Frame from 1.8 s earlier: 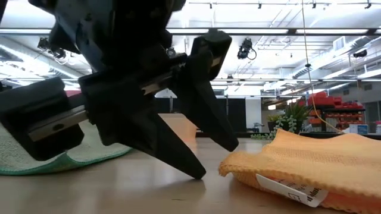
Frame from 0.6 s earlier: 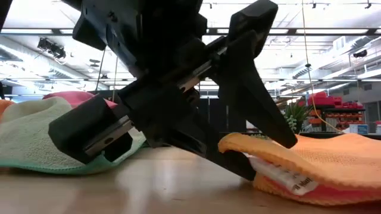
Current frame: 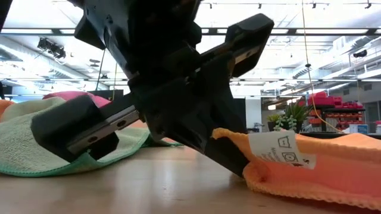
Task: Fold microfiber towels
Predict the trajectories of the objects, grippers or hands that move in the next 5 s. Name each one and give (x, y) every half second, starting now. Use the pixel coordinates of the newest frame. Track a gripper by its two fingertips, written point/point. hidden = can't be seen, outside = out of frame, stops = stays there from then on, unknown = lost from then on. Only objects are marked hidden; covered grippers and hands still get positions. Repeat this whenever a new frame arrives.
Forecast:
orange microfiber towel: (321, 164) (311, 140) (301, 116) (303, 138) (304, 145) stops
robot's left gripper: (240, 192)/(238, 194) (216, 9)/(215, 8) (254, 62)/(254, 61) (245, 117)/(245, 117) (238, 110)/(244, 102) (241, 103)/(242, 98) (250, 119)/(249, 117) (248, 125)/(247, 123) (249, 137)/(249, 135) (259, 119)/(259, 118) (240, 119)/(242, 120)
robot's right gripper: outside outside (349, 68)/(349, 68) (319, 128)/(319, 128) (302, 114)/(308, 119) (312, 75)/(313, 77) (337, 136)/(338, 137) (352, 162)/(352, 162) (347, 163)/(347, 163) (351, 166)/(351, 166) (351, 168)/(351, 168)

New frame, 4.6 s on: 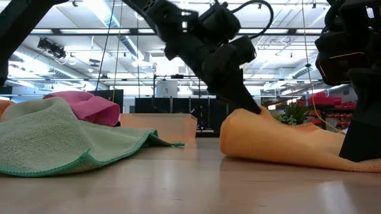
orange microfiber towel: (304, 143) (305, 147) (305, 147) (304, 147) (303, 147) (301, 146) (300, 147) (299, 147) (299, 147) (293, 146) (281, 145)
robot's left gripper: (257, 112)/(257, 112) (238, 119)/(241, 119) (255, 97)/(257, 92) (244, 149)/(244, 149) (247, 117)/(249, 116) (242, 131)/(245, 130) (248, 137)/(249, 136) (224, 83)/(226, 80) (171, 61)/(171, 57) (124, 51)/(122, 45) (128, 51)/(127, 45)
robot's right gripper: (352, 167)/(352, 167) (346, 164)/(346, 164) (322, 87)/(322, 87) (305, 137)/(305, 137) (310, 136)/(310, 136) (321, 133)/(321, 133) (338, 151)/(338, 151) (315, 100)/(315, 100) (285, 82)/(287, 88) (271, 127)/(271, 131) (271, 143)/(278, 145)

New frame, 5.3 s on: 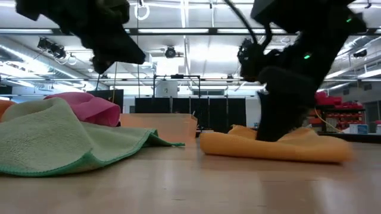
orange microfiber towel: (275, 144) (255, 142) (255, 142) (255, 142) (255, 142) (250, 138) (223, 120) (197, 101) (179, 97) (175, 112) (172, 123)
robot's left gripper: (146, 60)/(146, 56) (158, 84)/(162, 78) (185, 120)/(196, 105) (216, 138)/(231, 126) (227, 144)/(241, 133) (238, 149)/(245, 143) (245, 116)/(246, 116) (198, 84)/(198, 84) (160, 91)/(160, 90) (152, 115)/(153, 114) (148, 115)/(156, 113)
robot's right gripper: (261, 157)/(269, 153) (246, 105)/(260, 114) (307, 103)/(335, 122) (296, 122)/(323, 141) (283, 130)/(306, 149) (291, 140)/(297, 144) (273, 116)/(274, 116) (221, 75)/(221, 75) (179, 83)/(179, 83) (178, 111)/(178, 111) (182, 110)/(188, 113)

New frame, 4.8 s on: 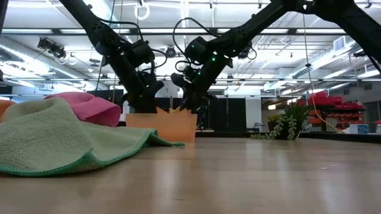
translucent plastic bin: (161, 128) (161, 128) (161, 128) (159, 128) (155, 127) (151, 127) stops
robot's left gripper: (150, 116)/(156, 115) (162, 109)/(168, 106) (167, 129)/(167, 129) (162, 136)/(162, 136) (151, 139)/(151, 139) (167, 122)/(167, 122) (179, 131)/(179, 132) (177, 128)/(178, 128) (155, 97)/(156, 96) (91, 107)/(97, 107) (81, 129)/(84, 131)
robot's right gripper: (180, 110)/(183, 111) (185, 102)/(195, 107) (197, 62)/(206, 67) (208, 50)/(217, 55) (208, 44)/(216, 49) (213, 47)/(221, 52) (213, 45)/(222, 50) (216, 47)/(225, 51) (225, 49)/(233, 53) (218, 60)/(226, 66) (212, 46)/(224, 55)

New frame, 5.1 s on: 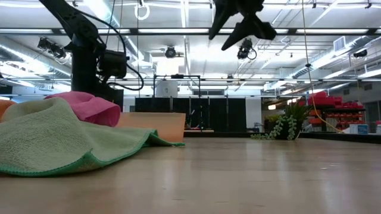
yellow microfiber towel: hidden hidden hidden hidden (130, 61) (188, 46) (227, 98) (253, 133) (255, 141) stops
robot's left gripper: (83, 130)/(84, 131) (102, 112)/(102, 113) (87, 132)/(95, 137) (82, 118)/(83, 119) (152, 22)/(152, 21) outside (242, 40)/(243, 38) (191, 67)/(200, 56) (160, 89)/(159, 88) (124, 133)/(124, 133) (123, 131)/(123, 131)
robot's right gripper: (211, 40)/(223, 50) (227, 4)/(238, 18) outside outside outside outside outside/(288, 13) (286, 42)/(296, 58) (283, 43)/(294, 59) (276, 46)/(287, 60) (278, 48)/(290, 63)

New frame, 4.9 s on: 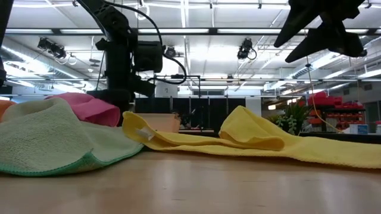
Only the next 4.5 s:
yellow microfiber towel: (255, 141) (255, 141) (255, 141) (255, 141) (255, 142) (252, 123) (248, 92) (243, 61) (243, 79) (244, 110)
robot's left gripper: (122, 133)/(122, 133) (148, 89)/(146, 86) (138, 117)/(127, 115) (143, 120)/(139, 120) (141, 120)/(139, 120) (141, 120)/(140, 120) (154, 76)/(154, 76) outside (181, 12)/(181, 12) (118, 86)/(118, 86)
robot's right gripper: (276, 48)/(288, 62) (290, 41)/(296, 60) (288, 54)/(292, 71) (267, 109)/(264, 110) (255, 141)/(251, 133) (247, 126)/(247, 125) (283, 30)/(283, 30) outside (287, 4)/(287, 4) (322, 67)/(322, 68)

